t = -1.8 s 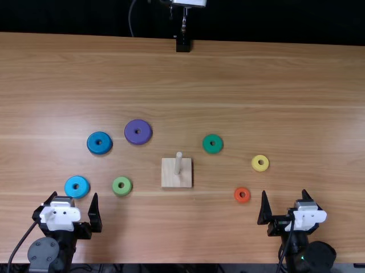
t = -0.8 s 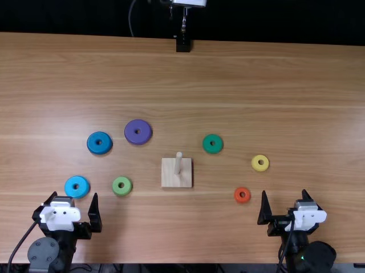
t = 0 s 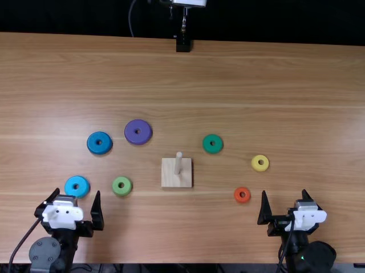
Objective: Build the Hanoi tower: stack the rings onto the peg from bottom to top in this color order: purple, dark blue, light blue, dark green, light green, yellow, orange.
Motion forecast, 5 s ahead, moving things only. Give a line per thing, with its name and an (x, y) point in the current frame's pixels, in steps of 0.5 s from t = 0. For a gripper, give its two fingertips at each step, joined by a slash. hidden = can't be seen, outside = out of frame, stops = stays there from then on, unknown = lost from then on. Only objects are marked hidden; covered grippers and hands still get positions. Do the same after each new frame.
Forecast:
robot's left gripper: (61, 189)/(99, 192) (57, 185)/(96, 188) (51, 176)/(93, 178) (55, 142)/(98, 148) (78, 108)/(118, 119) (111, 107)/(146, 121) (111, 121)/(144, 134) (114, 120)/(145, 133) (118, 118)/(148, 131) (121, 121)/(150, 133) (121, 122)/(150, 135)

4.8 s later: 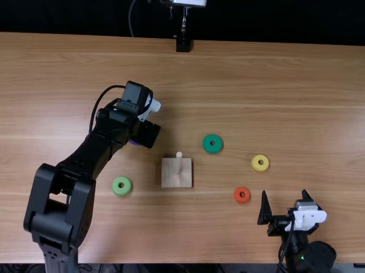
purple ring: (138, 132) (138, 132) hidden hidden hidden (159, 146) (173, 151) hidden hidden hidden (177, 172)
robot's left gripper: (121, 122)/(150, 134) (123, 125)/(152, 138) (127, 127)/(151, 138) (124, 117)/(150, 129) (128, 128)/(157, 141) (142, 141)/(173, 155) (156, 143)/(187, 157) (161, 144)/(191, 158) (166, 148)/(195, 162) (163, 148)/(196, 164) (152, 124)/(189, 138)

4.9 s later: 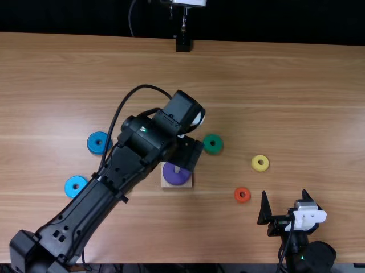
dark blue ring: (99, 143) hidden hidden (99, 143) hidden hidden (99, 143) (99, 143) (99, 143) hidden (111, 133)
robot's left gripper: (156, 137)/(192, 152) (113, 84)/(154, 88) (70, 119)/(108, 120) (74, 129)/(109, 135) (77, 137)/(111, 144) (79, 141)/(112, 146) (79, 136)/(112, 140) (81, 139)/(113, 143) (84, 139)/(110, 143) (85, 139)/(109, 143) (98, 127)/(123, 134)

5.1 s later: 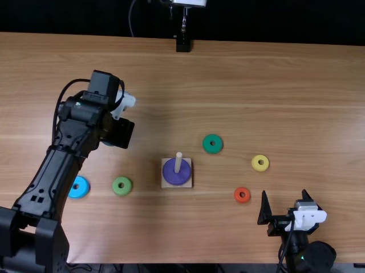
dark blue ring: (111, 133) hidden hidden hidden hidden hidden hidden hidden hidden (177, 164) (176, 171)
robot's left gripper: (101, 129)/(126, 136) (132, 132)/(159, 140) (145, 133)/(173, 140) (155, 139)/(183, 146) (161, 144)/(189, 150) (165, 146)/(194, 154) (166, 145)/(194, 153) (164, 149)/(192, 157) (165, 152)/(192, 159) (162, 153)/(193, 162) (155, 140)/(191, 148)

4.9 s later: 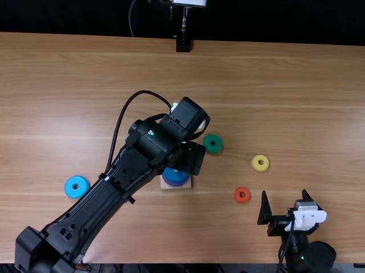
robot's left gripper: (160, 149)/(194, 158) (131, 114)/(171, 117) (72, 130)/(112, 131) (51, 166)/(90, 169) (49, 178)/(87, 181) (54, 187)/(90, 189) (60, 183)/(95, 185) (61, 181)/(95, 183) (62, 182)/(96, 182) (59, 182)/(93, 183) (58, 184)/(93, 186)

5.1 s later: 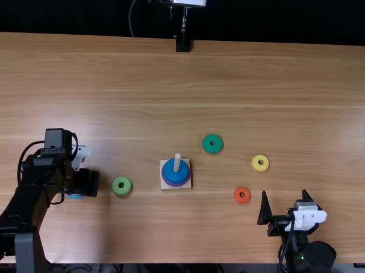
light blue ring: (77, 187) (76, 187) (73, 182) (68, 171) hidden hidden hidden hidden hidden hidden hidden
robot's left gripper: (59, 185)/(93, 187) (62, 185)/(89, 187) (64, 187)/(87, 188) (63, 165)/(89, 169) (99, 145)/(125, 154) (137, 141)/(164, 150) (153, 145)/(179, 155) (163, 149)/(189, 159) stops

